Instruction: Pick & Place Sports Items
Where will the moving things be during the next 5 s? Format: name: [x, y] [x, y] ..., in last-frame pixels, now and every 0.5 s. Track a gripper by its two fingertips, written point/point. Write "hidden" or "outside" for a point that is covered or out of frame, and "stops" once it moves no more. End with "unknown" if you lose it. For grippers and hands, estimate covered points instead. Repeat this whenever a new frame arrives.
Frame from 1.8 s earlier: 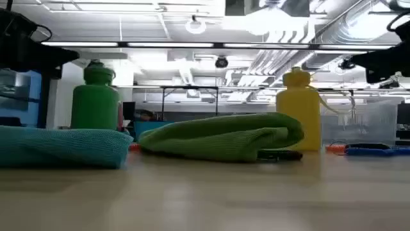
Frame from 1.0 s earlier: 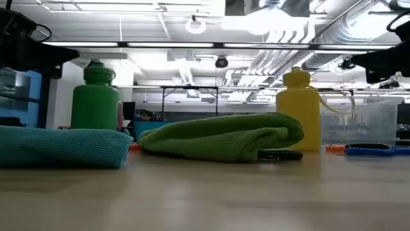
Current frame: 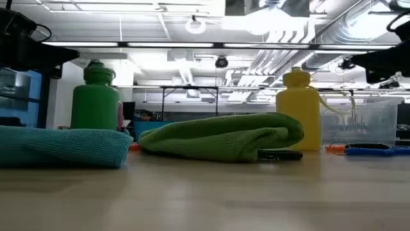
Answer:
left gripper: [79, 55]/[79, 56] [79, 55]/[79, 56] [79, 55]/[79, 56] [79, 54]/[79, 56] [78, 49]/[79, 52] [78, 45]/[78, 47] [80, 33]/[81, 35] [83, 13]/[87, 19] [80, 10]/[90, 24] [88, 25]/[94, 39] [96, 41]/[98, 54]

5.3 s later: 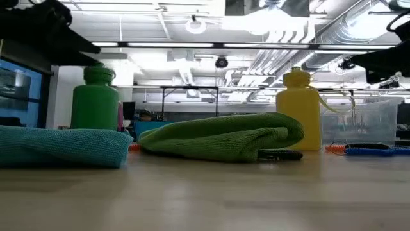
green water bottle: [95, 110] [95, 110] [95, 110] [95, 110] [102, 94] [121, 66] [166, 51] [223, 46] [272, 43] [290, 47] [306, 71]
left gripper: [101, 50]/[100, 63] [105, 63]/[102, 71] [108, 72]/[105, 76] [111, 75]/[107, 78] [115, 60]/[111, 62] [136, 30]/[131, 33] [181, 17]/[173, 21] [235, 16]/[223, 20] [280, 16]/[266, 21] [293, 22]/[277, 30] [308, 47]/[292, 53]

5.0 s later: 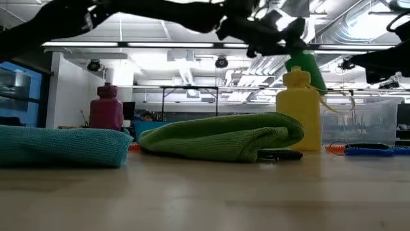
green water bottle: [306, 71] [311, 94] [316, 107] [315, 108] [317, 119] [312, 119] stops
left gripper: [308, 47]/[292, 53] [308, 69]/[293, 77] [317, 82]/[300, 88] [316, 83]/[299, 90] [318, 83]/[297, 90] [317, 67]/[294, 73] [315, 48]/[296, 55] [311, 30]/[293, 41] [286, 17]/[272, 33] [258, 22]/[250, 37] [230, 32]/[230, 45]

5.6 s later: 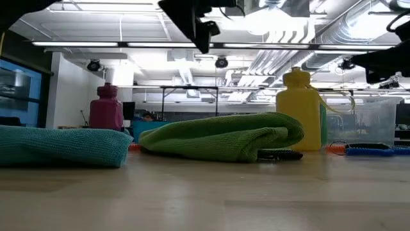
purple coil wristband: hidden hidden hidden hidden hidden hidden hidden hidden [139, 126] [152, 109] [173, 95]
left gripper: [196, 44]/[206, 54] [179, 63]/[195, 76] [166, 95]/[184, 101] [143, 126]/[166, 127] [139, 138]/[165, 137] [140, 145]/[164, 144] [142, 147]/[155, 146] [147, 138]/[152, 137] [152, 124]/[156, 123] [169, 103]/[174, 101] [187, 88]/[190, 87]

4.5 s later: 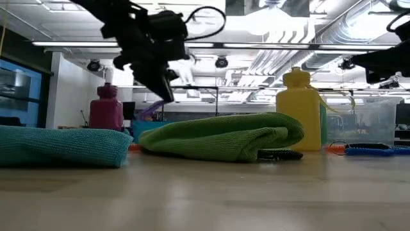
purple coil wristband: [152, 109] [173, 95] [178, 93] [170, 97] hidden hidden hidden hidden hidden hidden hidden
left gripper: [169, 103]/[174, 101] [187, 88]/[190, 87] [189, 86]/[192, 85] [179, 91]/[183, 90] [176, 96]/[179, 94] [173, 98]/[178, 95] [159, 97]/[164, 93] [144, 97]/[150, 91] [131, 99]/[138, 93] [124, 121]/[134, 116] [134, 139]/[126, 133]

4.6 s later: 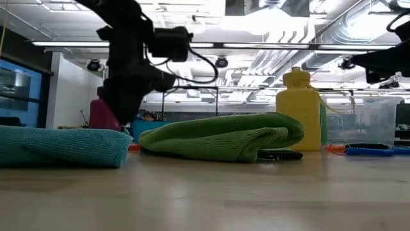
red-orange coil wristband: [135, 148] [135, 148] [135, 148] [136, 144] [143, 125] [154, 113] [165, 101] [160, 111] [158, 117] [162, 114] hidden
left gripper: [122, 126]/[133, 121] [137, 142]/[124, 135] [137, 145]/[129, 141] [138, 143]/[135, 141] [145, 123]/[141, 121] [153, 110]/[150, 109] [161, 97]/[158, 97] [157, 107]/[154, 107] [157, 114]/[154, 114] [161, 110]/[157, 110] [160, 101]/[155, 100]

